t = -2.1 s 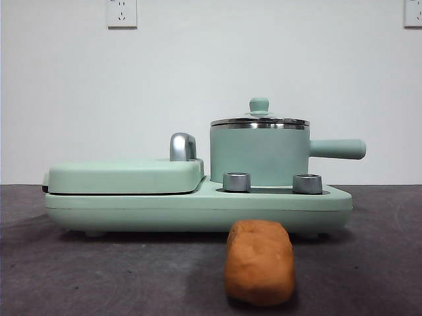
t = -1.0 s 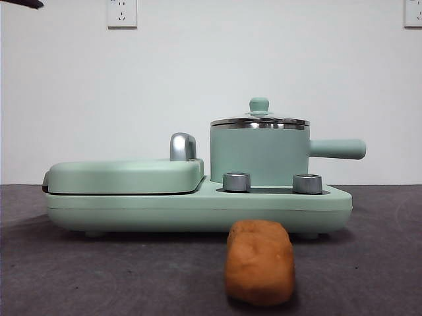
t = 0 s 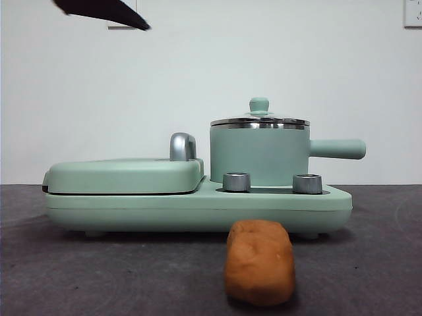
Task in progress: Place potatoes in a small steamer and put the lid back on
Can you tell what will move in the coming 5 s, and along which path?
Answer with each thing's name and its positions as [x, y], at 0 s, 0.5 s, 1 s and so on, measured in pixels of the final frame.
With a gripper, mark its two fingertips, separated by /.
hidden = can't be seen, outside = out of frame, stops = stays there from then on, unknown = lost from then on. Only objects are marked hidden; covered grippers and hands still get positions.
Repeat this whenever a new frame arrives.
glass lid with green knob: [260, 115] [260, 115] [260, 115] [260, 115] [260, 115] [260, 115] [244, 100] [188, 52] [142, 43] [121, 46] [120, 46]
orange-brown potato: [260, 263] [260, 263] [260, 263] [260, 263] [260, 263] [260, 263] [260, 263] [260, 263] [260, 263] [260, 263] [259, 251]
left gripper: [150, 28]/[187, 0] [187, 54]/[230, 24] [222, 85]/[263, 70] [243, 100]/[284, 91] [246, 111]/[281, 105] [250, 112]/[272, 110] [234, 95]/[254, 93] [178, 41]/[198, 40] [132, 31]/[154, 31] [112, 34]/[134, 34] [111, 34]/[132, 35]
right gripper: outside outside outside outside outside outside outside [357, 9]/[416, 66] [271, 121]/[349, 154] [219, 214]/[302, 223] [225, 247]/[289, 239]

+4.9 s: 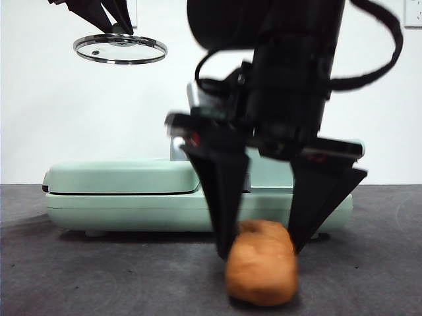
glass lid with green knob: [120, 46] [120, 46] [119, 47] [119, 48] [119, 49] [118, 49] [122, 49] [141, 48] [184, 39] [228, 58] [248, 88]
orange-brown potato: [261, 263] [254, 218] [238, 81] [258, 90] hidden hidden hidden hidden hidden hidden hidden
left gripper: [111, 34]/[133, 35] [111, 34]/[132, 35] [110, 34]/[132, 35] [110, 35]/[131, 36] [109, 35]/[131, 36] [109, 35]/[131, 37] [112, 34]/[135, 36] [131, 30]/[153, 32] [172, 20]/[195, 20] [217, 42]/[239, 41] [238, 78]/[258, 77]
right gripper: [224, 259]/[295, 253] [226, 216]/[276, 201] [218, 77]/[258, 75] [244, 87]/[275, 85] [256, 131]/[277, 130] [247, 121]/[281, 127] [243, 82]/[284, 92] [252, 13]/[296, 29] outside outside outside

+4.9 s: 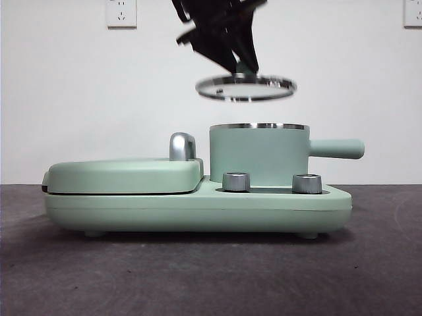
glass lid with green knob: [246, 84] [254, 102] [259, 110] [260, 114] stops
left gripper: [236, 74]/[256, 73] [244, 93]/[264, 92] [249, 103]/[269, 102] [251, 109]/[270, 108] [250, 111]/[269, 109] [225, 79]/[259, 63] outside outside outside outside outside

